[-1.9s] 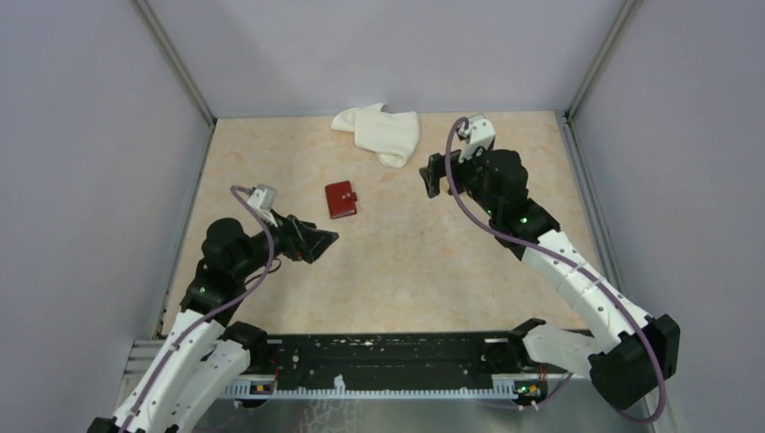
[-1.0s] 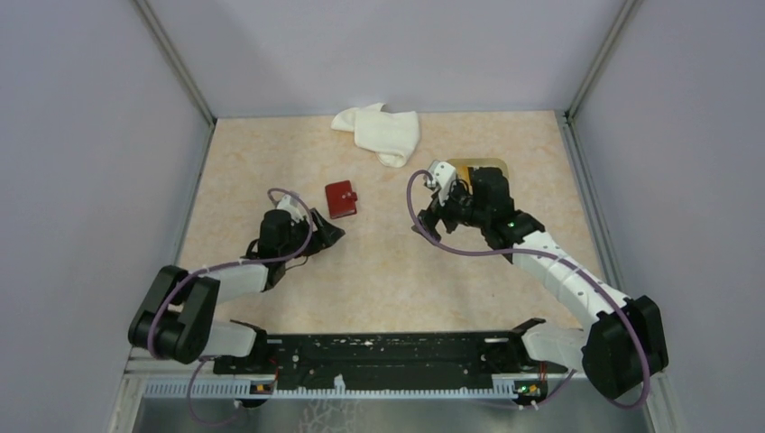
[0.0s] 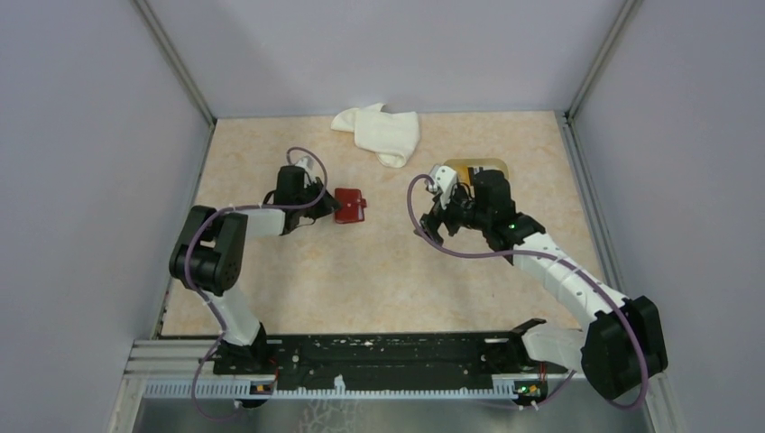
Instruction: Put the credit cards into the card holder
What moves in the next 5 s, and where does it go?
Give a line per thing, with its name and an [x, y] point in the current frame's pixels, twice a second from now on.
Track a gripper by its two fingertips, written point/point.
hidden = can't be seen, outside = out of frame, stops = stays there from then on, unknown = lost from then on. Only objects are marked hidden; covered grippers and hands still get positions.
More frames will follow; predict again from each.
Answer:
red card holder: [349, 206] [381, 255] [390, 271] [386, 264] [392, 262] [399, 257] [398, 256] [396, 251] [398, 249] [399, 255] [398, 258]
robot's left gripper: [340, 207]/[340, 207] [376, 268]/[376, 268] [378, 268]/[378, 268] [377, 264]/[377, 264] [376, 266]/[384, 260] [371, 268]/[387, 262] [386, 264]/[392, 262] [373, 253]/[374, 253] [376, 251]/[377, 251] [380, 259]/[381, 259] [381, 264]/[388, 263]
robot's right gripper: [416, 229]/[433, 200] [410, 256]/[421, 230] [396, 268]/[403, 245] [399, 261]/[406, 247] [403, 246]/[404, 246] [404, 232]/[405, 232] [404, 233]/[404, 233] [423, 233]/[424, 232] [420, 229]/[429, 219] [415, 251]/[416, 250] [395, 265]/[397, 262]

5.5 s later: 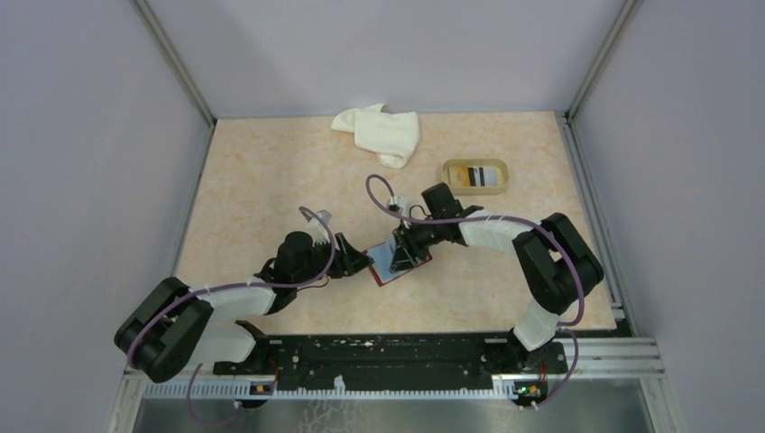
robot's left gripper: [362, 261]/[373, 260] [398, 266]/[402, 266] [389, 262]/[396, 262] [388, 257]/[395, 257] [388, 256]/[397, 255] [389, 257]/[392, 257] [386, 258]/[387, 258] [389, 258]/[390, 258] stops
robot's right gripper: [390, 270]/[394, 262] [403, 248]/[404, 247] [409, 248]/[413, 243] [412, 248]/[415, 245] [405, 251]/[407, 250] [401, 251]/[402, 250] [403, 252]/[403, 252] [406, 253]/[408, 252] [406, 245]/[411, 239] [403, 254]/[407, 248] [403, 253]/[406, 249]

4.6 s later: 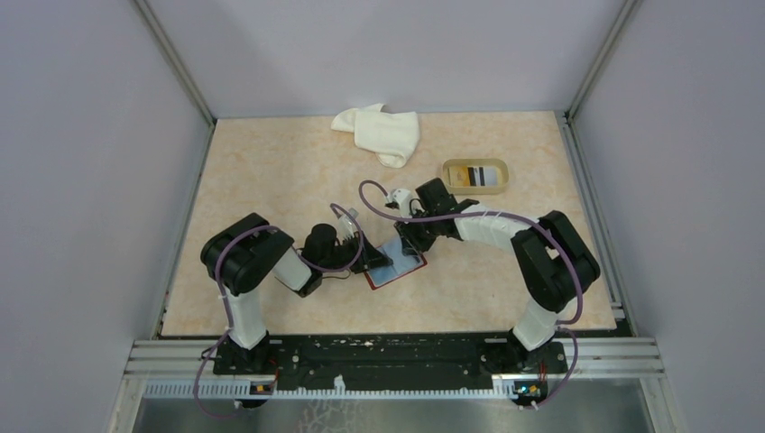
robot's left gripper: [391, 262]/[392, 262] [391, 263]/[392, 262] [391, 263]/[392, 263] [391, 263]/[392, 263] [391, 263]/[392, 263] [391, 263]/[392, 263] [391, 263]/[392, 263] [390, 264]/[392, 263] [382, 269]/[386, 267] [367, 260]/[371, 260] [339, 242]/[354, 249]
robot's right gripper: [403, 253]/[406, 248] [402, 254]/[406, 249] [403, 250]/[407, 245] [404, 255]/[407, 251] [400, 260]/[401, 258] [403, 254]/[406, 251] [402, 255]/[404, 252] [394, 259]/[396, 257] [390, 265]/[392, 263] [383, 280]/[385, 278] [400, 243]/[403, 234]

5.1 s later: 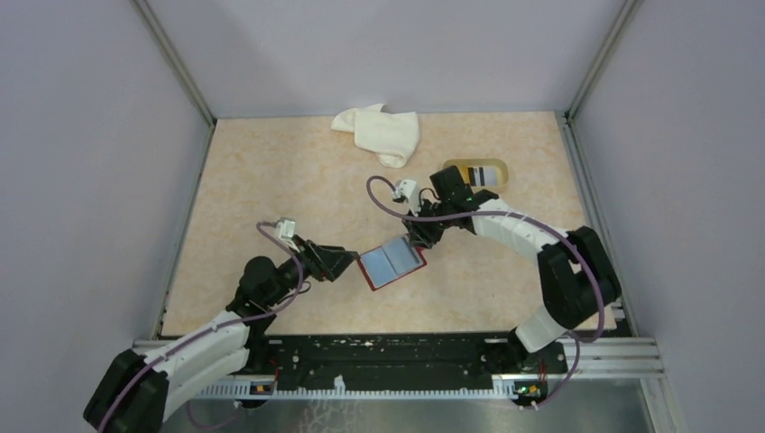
robot's left gripper: [344, 248]/[356, 252] [363, 267]/[369, 265] [370, 267]/[376, 266] [373, 266]/[378, 264] [374, 266]/[377, 264] [374, 266]/[376, 265] [373, 267]/[377, 265] [365, 271]/[370, 269] [356, 263]/[360, 262] [343, 260]/[349, 261] [352, 277]/[355, 276]
robot's right gripper: [409, 244]/[413, 236] [408, 259]/[410, 256] [401, 261]/[402, 259] [399, 260]/[401, 258] [398, 261]/[400, 258] [397, 260]/[398, 258] [384, 279]/[385, 277] [379, 285]/[380, 280] [373, 290]/[374, 286] [365, 280]/[363, 274] [385, 273]/[385, 271]

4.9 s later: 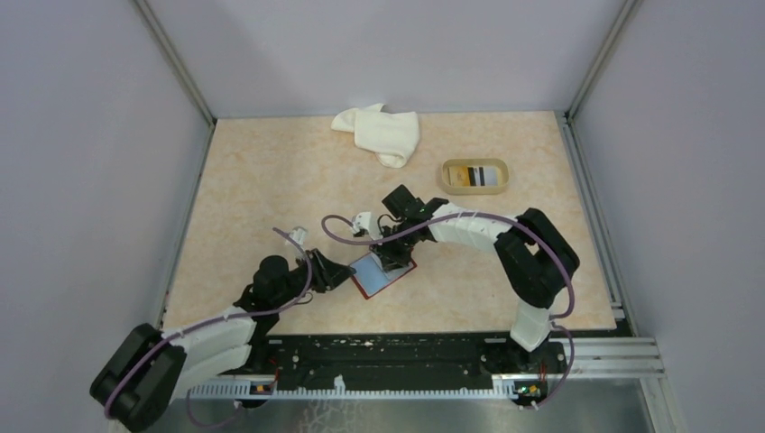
beige oval tray of cards: [475, 176] [475, 176] [475, 176] [475, 176] [474, 182] [471, 199] [470, 204] [469, 207] [468, 212] [465, 227] [463, 232]
robot's left gripper: [350, 270]/[355, 270] [356, 275]/[358, 274] [341, 249]/[355, 248] [343, 266]/[357, 268] [346, 265]/[360, 267] [349, 268]/[362, 270] [361, 269]/[369, 270] [388, 270]/[393, 269] [420, 258]/[424, 258] [427, 255]/[431, 254] [428, 253]/[432, 252]
robot's right gripper: [384, 270]/[384, 269] [393, 257]/[393, 255] [436, 191]/[451, 176] [440, 187]/[457, 175] [449, 217]/[461, 206] [451, 230]/[462, 218] [458, 214]/[468, 207] [462, 216]/[473, 209] [459, 222]/[469, 216] [452, 240]/[460, 238] [451, 227]/[460, 227]

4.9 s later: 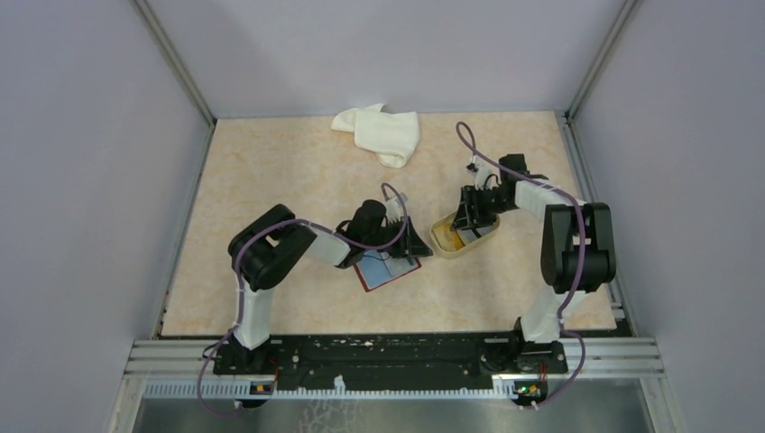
beige oval tray of cards: [464, 232] [463, 233] [466, 232] [465, 229] [462, 236] [461, 238] [460, 237] [451, 230] [446, 226] stops
robot's left gripper: [427, 254]/[432, 253] [431, 251]/[436, 250] [435, 251]/[439, 250] [437, 249]/[441, 248] [427, 231]/[432, 229] [423, 229]/[429, 227] [427, 263]/[430, 263] [419, 269]/[423, 269] [410, 254]/[422, 253] [406, 220]/[420, 219] [409, 228]/[418, 227]
robot's right gripper: [451, 229]/[460, 228] [444, 232]/[453, 231] [445, 233]/[453, 231] [449, 229]/[454, 228] [447, 233]/[451, 233] [451, 240]/[456, 239] [460, 233]/[464, 226] [438, 238]/[438, 237] [433, 208]/[441, 202] [430, 224]/[441, 222] [426, 228]/[437, 227]

